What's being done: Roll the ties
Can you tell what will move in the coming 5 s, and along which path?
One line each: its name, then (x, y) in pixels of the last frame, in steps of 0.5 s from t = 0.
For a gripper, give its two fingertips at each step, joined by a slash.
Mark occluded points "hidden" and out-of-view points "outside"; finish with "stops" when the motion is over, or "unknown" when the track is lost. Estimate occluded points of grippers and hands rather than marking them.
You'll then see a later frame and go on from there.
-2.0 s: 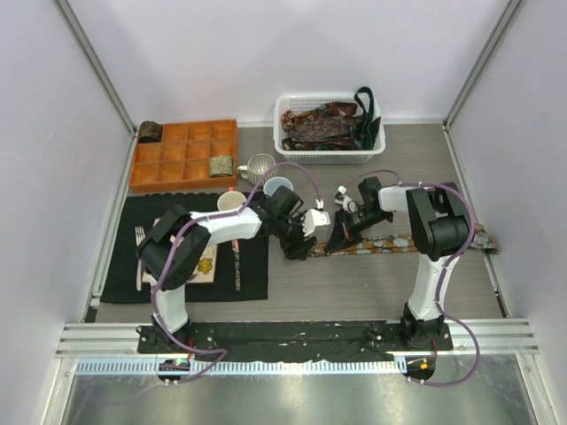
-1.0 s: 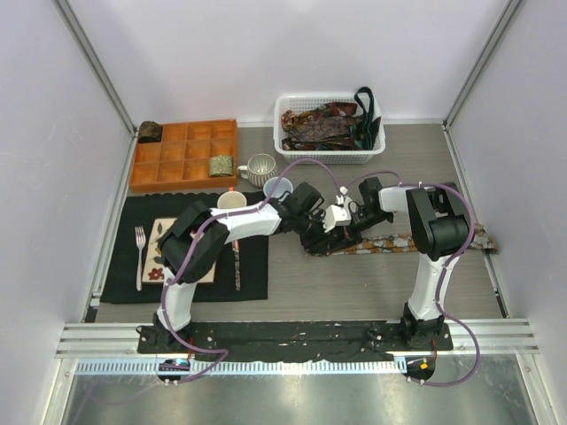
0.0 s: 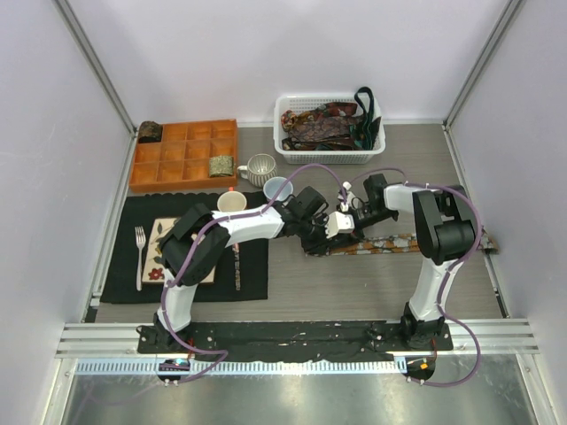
robot's left gripper: (323, 245)/(324, 253) (321, 243)/(323, 256) (313, 241)/(317, 263) (317, 243)/(319, 260) (311, 251)/(311, 261) (305, 247)/(307, 266) (298, 247)/(303, 266) (313, 248)/(316, 261) (322, 249)/(325, 259) stops

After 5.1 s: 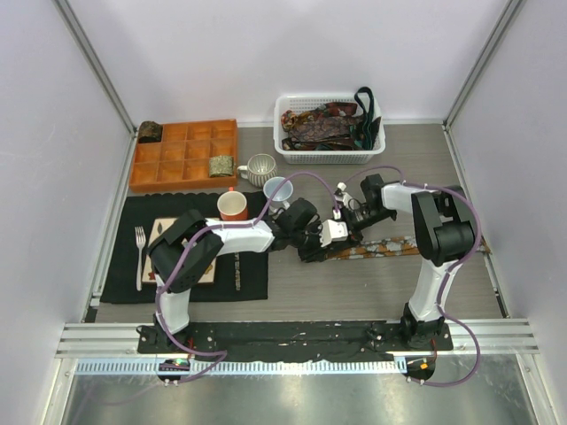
robot's left gripper: (322, 250)/(323, 259) (321, 250)/(323, 259) (313, 245)/(318, 265) (319, 243)/(325, 263) (320, 250)/(322, 257) (315, 249)/(317, 256) (315, 249)/(317, 257) (315, 241)/(319, 262) (323, 246)/(325, 257) (315, 250)/(316, 257) (314, 250)/(315, 257)

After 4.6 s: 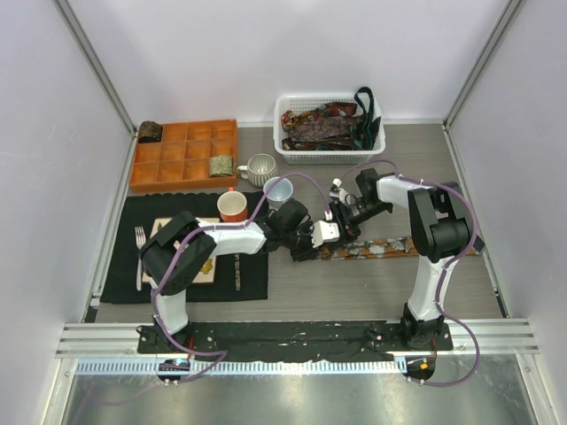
robot's left gripper: (314, 249)/(316, 257) (314, 250)/(315, 257) (313, 245)/(316, 259) (316, 240)/(322, 262) (326, 247)/(328, 256) (318, 248)/(319, 257) (317, 248)/(319, 257) (314, 241)/(317, 259) (326, 239)/(330, 262) (325, 248)/(326, 257) (321, 247)/(323, 256)
robot's right gripper: (322, 245)/(328, 248) (319, 247)/(322, 249) (325, 249)/(326, 249) (332, 252)/(332, 252) (333, 251)/(333, 251) (324, 245)/(331, 248) (320, 249)/(323, 251) (333, 252)/(333, 252) (335, 253)/(335, 253) (331, 249)/(332, 250) (335, 256)/(337, 257)

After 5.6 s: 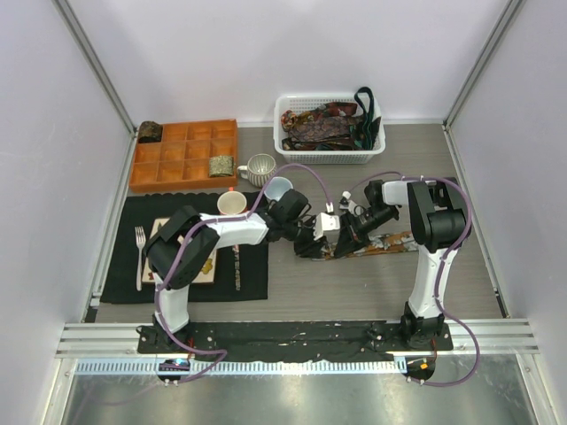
orange floral tie: (391, 243) (389, 239) (388, 249) (387, 255) (386, 257) (385, 257) (386, 258) (385, 257) (381, 256) stops
robot's left gripper: (321, 248)/(322, 257) (317, 249)/(318, 258) (314, 249)/(314, 258) (311, 249)/(311, 258) (311, 249)/(311, 258) (311, 250)/(312, 258) (310, 245)/(313, 265) (313, 247)/(316, 260) (307, 251)/(308, 261) stops
robot's right gripper: (336, 255)/(337, 256) (335, 253)/(337, 254) (338, 247)/(342, 249) (336, 245)/(342, 248) (317, 247)/(324, 252) (314, 248)/(315, 248) (324, 255)/(324, 255) (324, 254)/(324, 254) (321, 244)/(329, 246) (314, 249)/(322, 253) (314, 250)/(317, 251)

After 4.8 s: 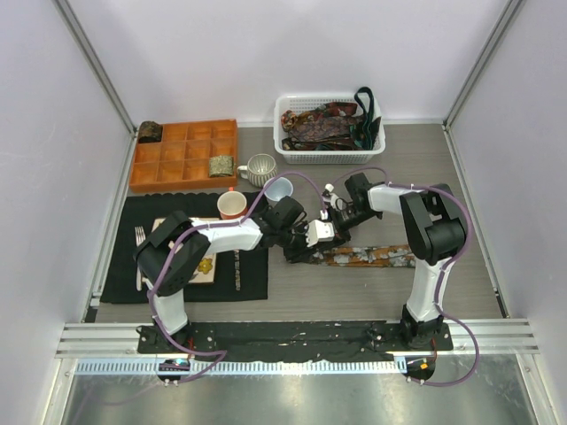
robot's left gripper: (307, 251)/(309, 261) (307, 251)/(309, 261) (306, 246)/(309, 264) (314, 246)/(318, 270) (314, 247)/(317, 260) (312, 248)/(313, 257) (312, 248)/(313, 257) (311, 246)/(314, 262) (314, 245)/(319, 269) (319, 247)/(322, 259) (317, 247)/(319, 256)
robot's right gripper: (314, 250)/(316, 251) (314, 252)/(315, 253) (322, 255)/(322, 256) (331, 263)/(331, 263) (322, 254)/(323, 254) (320, 244)/(329, 246) (317, 247)/(320, 248) (325, 254)/(325, 254) (334, 259)/(334, 259) (327, 254)/(327, 254) (335, 243)/(337, 244)

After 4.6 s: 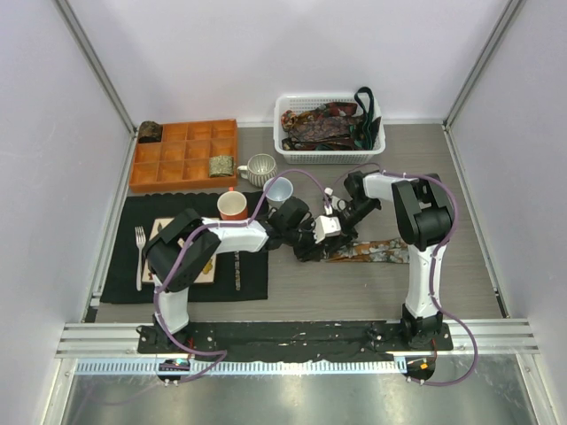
robot's left gripper: (319, 248)/(321, 258) (317, 247)/(319, 256) (322, 244)/(323, 253) (315, 249)/(315, 258) (315, 249)/(315, 258) (314, 247)/(315, 260) (319, 240)/(322, 261) (318, 244)/(319, 254) (318, 245)/(318, 254) (316, 242)/(317, 259) (325, 235)/(327, 259)
robot's right gripper: (326, 253)/(327, 253) (335, 246)/(337, 247) (336, 253)/(338, 254) (335, 249)/(338, 252) (320, 249)/(328, 253) (323, 252)/(323, 252) (335, 256)/(335, 256) (327, 252)/(328, 252) (323, 246)/(332, 249) (329, 251)/(330, 251) (338, 255)/(338, 255)

